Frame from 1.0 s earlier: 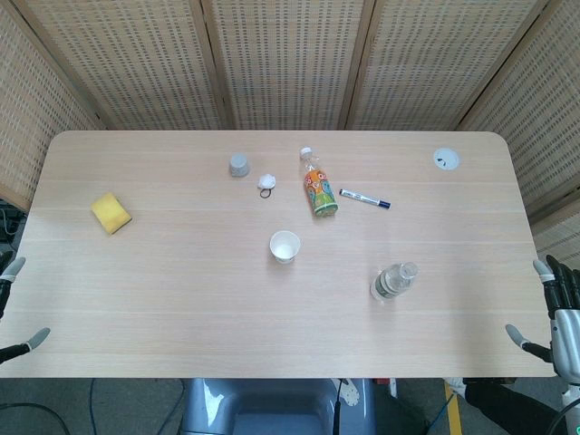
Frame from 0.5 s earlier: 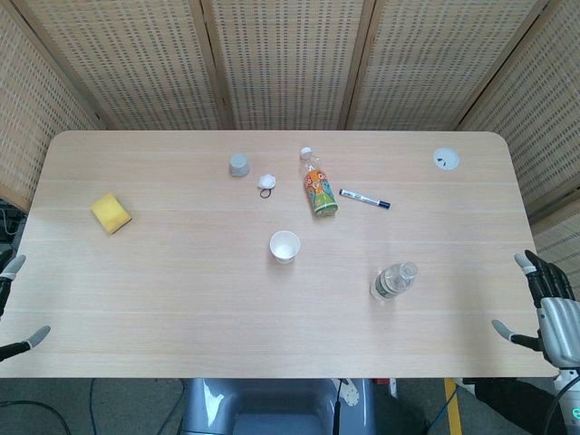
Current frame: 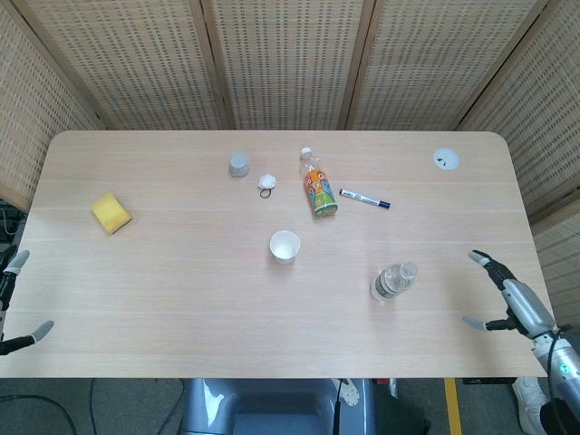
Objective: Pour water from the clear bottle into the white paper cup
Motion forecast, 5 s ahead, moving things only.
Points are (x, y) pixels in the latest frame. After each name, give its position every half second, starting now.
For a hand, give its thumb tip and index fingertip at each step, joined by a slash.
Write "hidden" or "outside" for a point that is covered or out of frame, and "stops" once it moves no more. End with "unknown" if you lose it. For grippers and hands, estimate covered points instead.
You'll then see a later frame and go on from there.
clear plastic water bottle: (393, 281) (393, 281) (388, 283) (383, 286) (380, 278) (377, 262) (365, 247) (347, 238) (340, 236) (345, 231) (350, 229)
left robot hand: (53, 322)/(28, 252) (53, 317)/(30, 247) (53, 316)/(30, 246) (52, 315)/(28, 245) (52, 314)/(28, 244) (50, 314)/(26, 243) (49, 312)/(24, 242) (47, 311)/(22, 240) (46, 309)/(20, 239) stops
right robot hand: (463, 318)/(469, 254) (404, 312)/(398, 254) (380, 303)/(377, 246) (375, 302)/(372, 246) (368, 296)/(366, 264) (361, 279)/(361, 252) (358, 264)/(357, 233) (347, 254)/(346, 224) (340, 251)/(338, 220) (343, 247)/(342, 214) (346, 245)/(346, 212)

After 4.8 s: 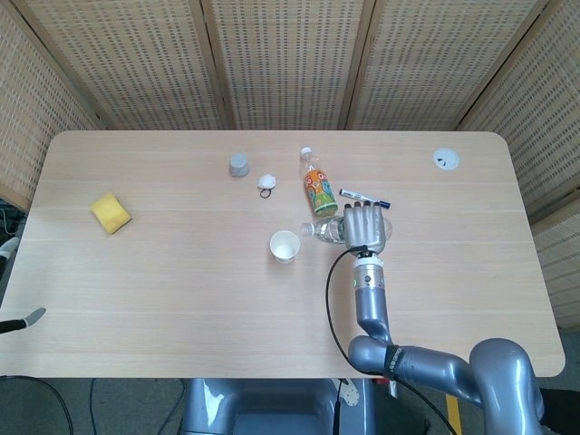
right robot hand: (347, 245)/(346, 212) (345, 245)/(345, 212) (343, 245)/(344, 211) (343, 244)/(344, 210) (343, 244)/(344, 210) (343, 243)/(345, 210) (343, 243)/(346, 209) (342, 245)/(344, 210) (337, 244)/(341, 213) (334, 242)/(342, 219) (333, 247)/(339, 230)

